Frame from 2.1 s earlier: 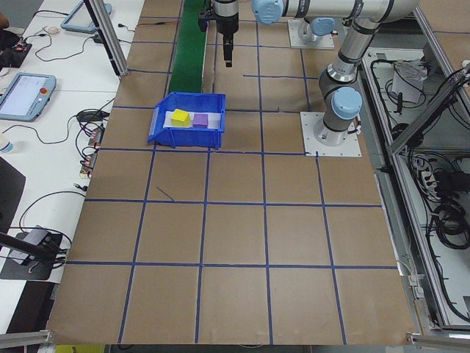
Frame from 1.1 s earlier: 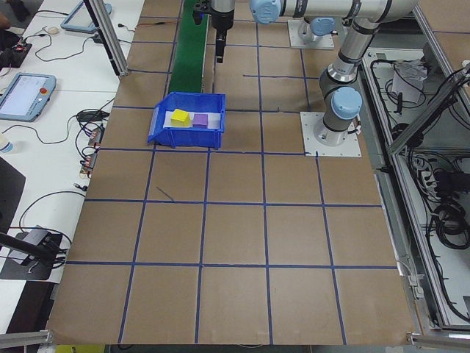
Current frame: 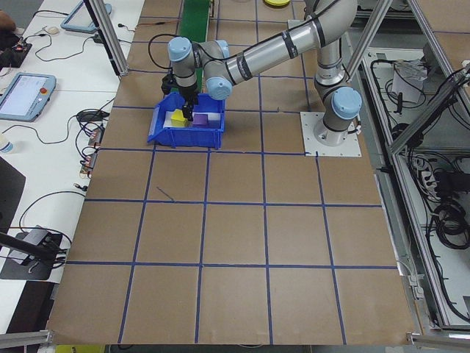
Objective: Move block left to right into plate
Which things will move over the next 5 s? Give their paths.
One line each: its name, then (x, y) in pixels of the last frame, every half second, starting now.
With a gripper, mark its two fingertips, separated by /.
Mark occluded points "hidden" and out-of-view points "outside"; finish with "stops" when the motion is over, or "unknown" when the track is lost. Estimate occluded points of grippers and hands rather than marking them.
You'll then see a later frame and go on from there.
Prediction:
purple block: (201, 121) (201, 121) (199, 111) (195, 82) (192, 71) (191, 75) (190, 79) (190, 77) hidden hidden hidden
robot's left gripper: (191, 119)/(196, 104) (198, 128)/(201, 117) (196, 124)/(198, 116) (189, 89)/(193, 82) (188, 72)/(191, 64) (187, 81)/(190, 67) (185, 84)/(189, 70) (173, 94)/(180, 82) (171, 107)/(178, 93) (174, 117)/(180, 103) (176, 122)/(182, 108)

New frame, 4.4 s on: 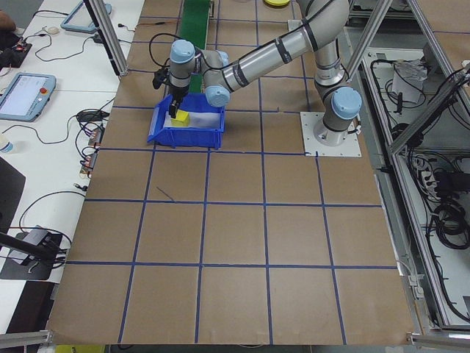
purple block: hidden hidden hidden (193, 51) (194, 48) hidden hidden hidden hidden (195, 29) (196, 25)
yellow block: (181, 118) (180, 119) (180, 119) (179, 111) (175, 77) (179, 65) (184, 71) (184, 75) (184, 71) (185, 66) (185, 61)
robot's left gripper: (173, 116)/(180, 102) (176, 122)/(182, 108) (178, 121)/(181, 113) (176, 118)/(179, 111) (168, 81)/(172, 74) (179, 60)/(183, 53) (181, 76)/(188, 61) (182, 74)/(188, 59) (194, 67)/(199, 52) (225, 67)/(227, 51) (228, 66)/(229, 51)
robot's right gripper: outside outside outside outside outside outside outside outside (198, 6)/(202, 5) stops

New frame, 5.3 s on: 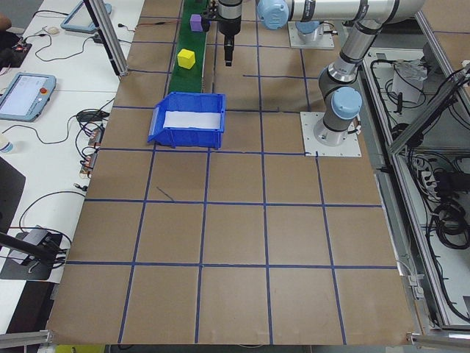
purple block: (197, 23) (197, 19) (198, 15) (198, 13) (198, 10) hidden hidden hidden hidden hidden hidden
yellow block: (186, 59) (187, 54) (187, 50) (188, 46) (189, 42) (189, 38) (190, 34) (191, 30) (191, 27) (192, 23) (192, 20)
robot's right gripper: (197, 4)/(200, 4) (194, 3)/(197, 5) (194, 4)/(197, 5) (195, 7)/(198, 7) (195, 8)/(197, 8) (197, 11)/(198, 10) outside outside outside outside outside

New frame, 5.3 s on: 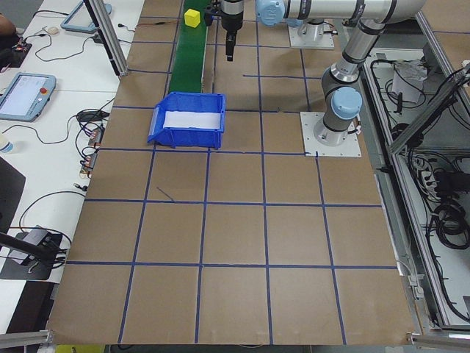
yellow block: (192, 18) (193, 15) (193, 12) (193, 9) (195, 6) (198, 3) (201, 1) hidden hidden hidden hidden
robot's right gripper: outside outside outside outside (187, 2)/(193, 2) (191, 7)/(193, 7) (199, 2)/(200, 2) outside outside outside outside

